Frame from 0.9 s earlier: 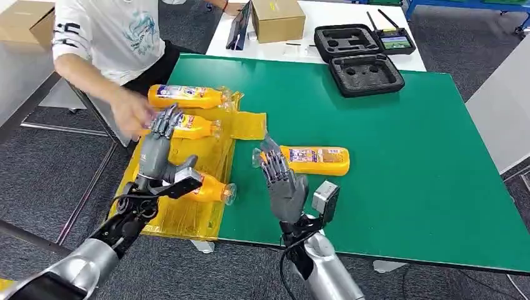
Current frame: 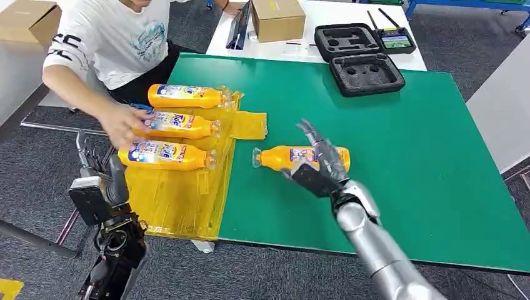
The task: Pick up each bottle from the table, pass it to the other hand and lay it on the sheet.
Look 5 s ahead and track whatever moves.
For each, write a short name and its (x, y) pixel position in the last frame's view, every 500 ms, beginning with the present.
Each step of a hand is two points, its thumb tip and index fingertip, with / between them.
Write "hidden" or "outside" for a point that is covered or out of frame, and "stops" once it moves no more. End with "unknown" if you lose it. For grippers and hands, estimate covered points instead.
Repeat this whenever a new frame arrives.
orange detergent bottle: (303, 160) (303, 160) (306, 163) (306, 163) (305, 163) (308, 165) (315, 177) (296, 167) (277, 157) (258, 153) (239, 173)
left robot hand: (115, 156)/(81, 133) (142, 161)/(88, 137) (156, 168)/(104, 141) (159, 171)/(109, 144) (161, 173)/(113, 148) (161, 175)/(114, 150) (161, 176)/(115, 152) (174, 182)/(137, 160) (186, 189)/(159, 167) (201, 196)/(183, 172) (223, 209)/(209, 172)
right robot hand: (284, 172)/(299, 124) (316, 169)/(323, 119) (322, 175)/(327, 132) (313, 180)/(316, 138) (305, 185)/(304, 143) (306, 191)/(299, 151) (325, 198)/(316, 162) (300, 190)/(303, 156) (276, 182)/(290, 150) (253, 180)/(276, 149) (236, 201)/(255, 166)
human hand on the left: (155, 116)/(149, 131) (193, 60)/(204, 53) (282, 147)/(270, 164) (222, 82)/(217, 94) (161, 18)/(165, 25) (144, 42)/(146, 52) (156, 74)/(165, 80) stops

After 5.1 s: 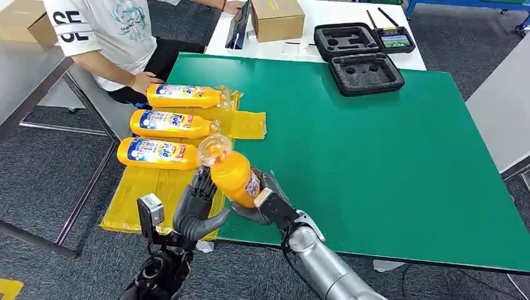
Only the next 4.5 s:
orange detergent bottle: (235, 177) (222, 183) (211, 189) (209, 187) (173, 171) (147, 163) (149, 173) (153, 177) (160, 169) (164, 161)
left robot hand: (228, 211)/(214, 172) (231, 205)/(217, 162) (232, 199)/(221, 158) (230, 198)/(220, 168) (197, 176)/(170, 155) (164, 171)/(140, 147) (151, 189)/(156, 155) (155, 191)/(170, 157) (164, 182)/(181, 152) (170, 175)/(185, 148)
right robot hand: (233, 205)/(251, 170) (225, 216)/(240, 178) (218, 224)/(231, 183) (215, 222)/(230, 182) (223, 204)/(229, 158) (247, 191)/(244, 139) (272, 190)/(268, 137) (264, 187)/(274, 136) (251, 189)/(272, 139) (248, 191)/(270, 142)

